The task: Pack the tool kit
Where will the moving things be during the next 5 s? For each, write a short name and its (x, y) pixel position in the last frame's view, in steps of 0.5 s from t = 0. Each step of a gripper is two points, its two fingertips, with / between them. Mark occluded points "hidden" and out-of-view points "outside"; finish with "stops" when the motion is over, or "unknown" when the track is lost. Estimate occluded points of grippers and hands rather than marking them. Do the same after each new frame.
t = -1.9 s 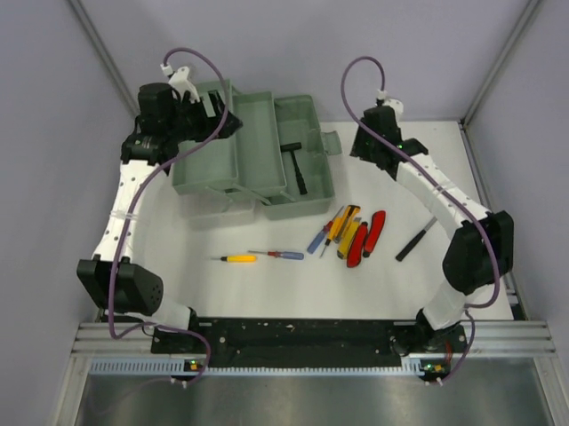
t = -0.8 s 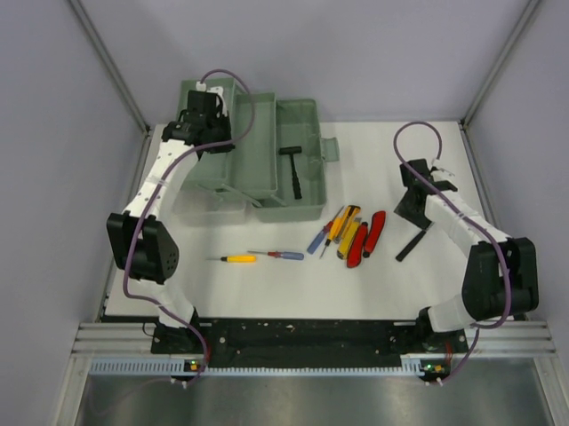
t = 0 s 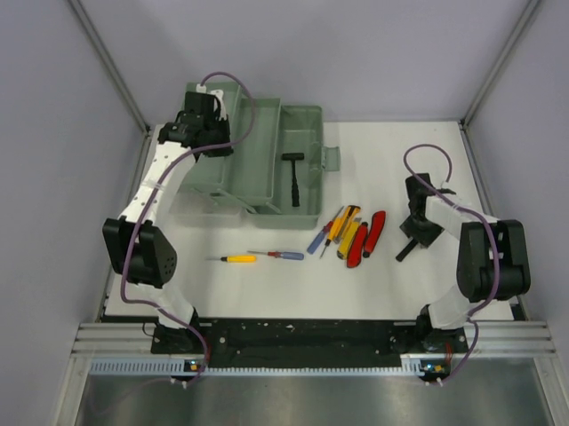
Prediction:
black-handled claw hammer: (422, 232) (419, 228) (410, 223) (394, 202) (386, 175) (350, 171) (314, 168) (288, 169) (285, 172) stops
robot's left gripper: (231, 151)/(231, 151) (218, 141)/(248, 139) (241, 126)/(266, 128) (254, 131)/(275, 132) (254, 131)/(275, 133) (240, 126)/(265, 127) (234, 123)/(260, 124) (234, 123)/(260, 124) (234, 123)/(260, 124) (234, 124)/(260, 125) (238, 126)/(263, 128)
robot's right gripper: (412, 237)/(424, 246) (416, 235)/(417, 236) (405, 231)/(406, 232) (390, 209)/(391, 210) (386, 177)/(387, 178) (319, 143)/(321, 143) (295, 160)/(296, 160) (288, 175)/(289, 175) (285, 171)/(287, 171) (277, 172)/(287, 173) (288, 158)/(299, 159)

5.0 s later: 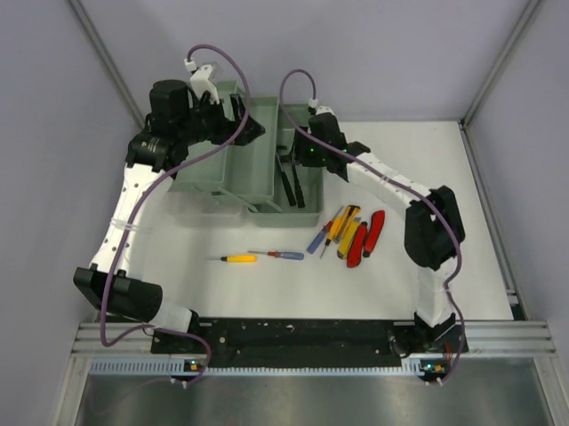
blue and red screwdriver: (279, 255) (279, 255) (279, 255) (279, 255) (277, 257) (274, 232) (262, 180) (260, 161) (231, 138) (205, 138) (211, 152)
robot's left gripper: (238, 127)/(263, 128) (227, 125)/(255, 127) (200, 122)/(233, 122) (163, 148)/(201, 142) (170, 152)/(207, 148) (174, 152)/(210, 149) (215, 126)/(242, 125) (269, 123)/(269, 123) (229, 89)/(229, 89) (204, 114)/(204, 114) (199, 128)/(216, 125)
robot's right gripper: (289, 158)/(302, 158) (300, 201)/(322, 185) (271, 258)/(279, 240) (278, 262)/(286, 245) (279, 259)/(280, 258) (279, 246)/(280, 244) (273, 167)/(274, 166) (264, 161)/(265, 160) (260, 159)/(281, 146) (270, 165)/(293, 153) (270, 177)/(290, 164)

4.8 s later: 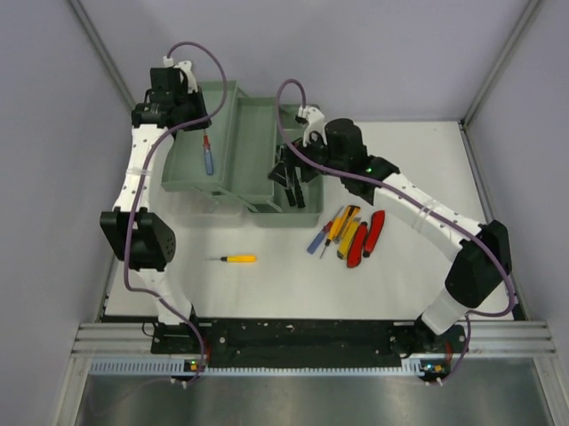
blue and red screwdriver: (207, 152) (219, 153) stops
yellow screwdriver: (235, 258) (235, 258) (234, 258) (234, 257) (236, 258) (239, 244) (246, 191) (252, 146) (240, 135) (216, 132) (199, 151)
robot's left gripper: (203, 123)/(209, 122) (194, 128)/(218, 123) (169, 98)/(199, 91) (170, 123)/(200, 116) (170, 125)/(200, 118) (173, 125)/(203, 118) (180, 112)/(207, 106) (242, 122)/(257, 120) (256, 121)/(258, 121) (207, 107)/(211, 107) (196, 142)/(201, 142)
robot's right gripper: (269, 175)/(290, 162) (265, 192)/(283, 173) (245, 261)/(253, 235) (247, 272)/(253, 252) (244, 257)/(244, 256) (255, 257)/(256, 256) (258, 199)/(259, 197) (257, 151)/(258, 150) (250, 154)/(263, 145) (284, 145)/(306, 139) (302, 151)/(324, 149)

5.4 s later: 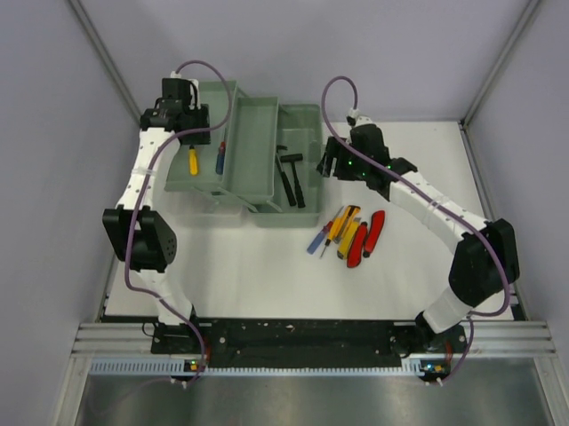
yellow screwdriver: (192, 155) (179, 160) (178, 161) (178, 161) (178, 161) (178, 161) (178, 161) hidden hidden hidden hidden
yellow screwdriver: (332, 234) (332, 234) (331, 235) (331, 235) (331, 236) (334, 237) (344, 216) (332, 174) (315, 143) (308, 134) (293, 131)
robot's left gripper: (185, 141)/(204, 141) (189, 115)/(213, 113) (198, 103)/(221, 100) (200, 106)/(223, 102) (200, 106)/(223, 102) (201, 111)/(224, 106) (213, 112)/(234, 109) (270, 123)/(283, 124) (304, 131)/(309, 133) (314, 137)/(316, 137) (299, 128)/(300, 128)
robot's right gripper: (319, 167)/(340, 169) (337, 203)/(344, 206) (336, 219)/(339, 221) (334, 220)/(340, 223) (331, 219)/(340, 221) (336, 224)/(340, 225) (344, 216)/(345, 216) (340, 149)/(341, 150) (313, 118)/(313, 118) (310, 113)/(310, 114) (309, 120)/(323, 127)

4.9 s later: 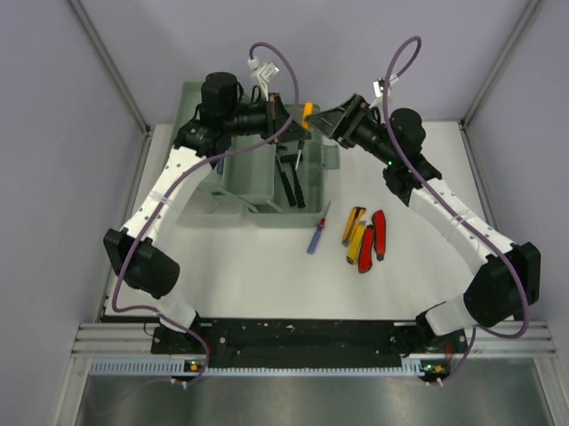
yellow screwdriver: (304, 131) (217, 127) (202, 143) stops
blue and red screwdriver: (318, 230) (318, 230) (318, 230) (318, 230) (318, 230) (321, 231) (335, 216) (345, 187) (336, 168) (327, 149) (291, 137)
robot's left gripper: (307, 133)/(308, 133) (218, 130)/(221, 130) (199, 142)/(202, 142) (194, 150)/(209, 149) (203, 133)/(223, 131) (207, 128)/(226, 126) (212, 127)/(232, 125) (252, 122)/(270, 126) (312, 143)/(319, 147) (324, 150)/(326, 152) (310, 140)/(312, 140)
robot's right gripper: (307, 116)/(319, 123) (332, 144)/(351, 153) (338, 170)/(357, 180) (336, 204)/(345, 209) (327, 209)/(335, 214) (327, 209)/(328, 210) (337, 200)/(337, 200) (354, 150)/(355, 150) (333, 114)/(333, 114) (332, 106)/(332, 107) (333, 112)/(344, 120)

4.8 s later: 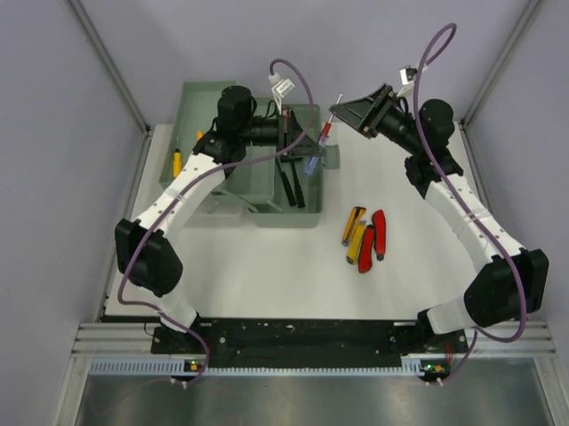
blue and red screwdriver: (323, 138) (243, 135) (196, 140) (187, 149) (187, 154) (187, 155) (187, 155) hidden (187, 155) hidden hidden
red utility knife: (380, 234) (380, 234) (380, 234) (380, 234) (381, 234) (379, 232) (375, 209) (344, 168) (304, 144) (251, 156) (245, 163)
robot's left gripper: (323, 150)/(323, 150) (240, 127)/(244, 126) (190, 146)/(196, 144) (186, 156)/(193, 154) (181, 155)/(199, 151) (191, 133)/(212, 128) (213, 127)/(234, 125) (279, 141)/(294, 144) (284, 148)/(304, 150) (208, 132)/(236, 128) (207, 144)/(235, 141)
robot's right gripper: (331, 107)/(336, 112) (342, 126)/(356, 137) (355, 165)/(372, 178) (373, 189)/(393, 201) (374, 222)/(392, 230) (376, 224)/(383, 226) (375, 207)/(384, 209) (344, 159)/(352, 162) (303, 134)/(309, 137) (245, 146)/(252, 148) (243, 157)/(250, 159)

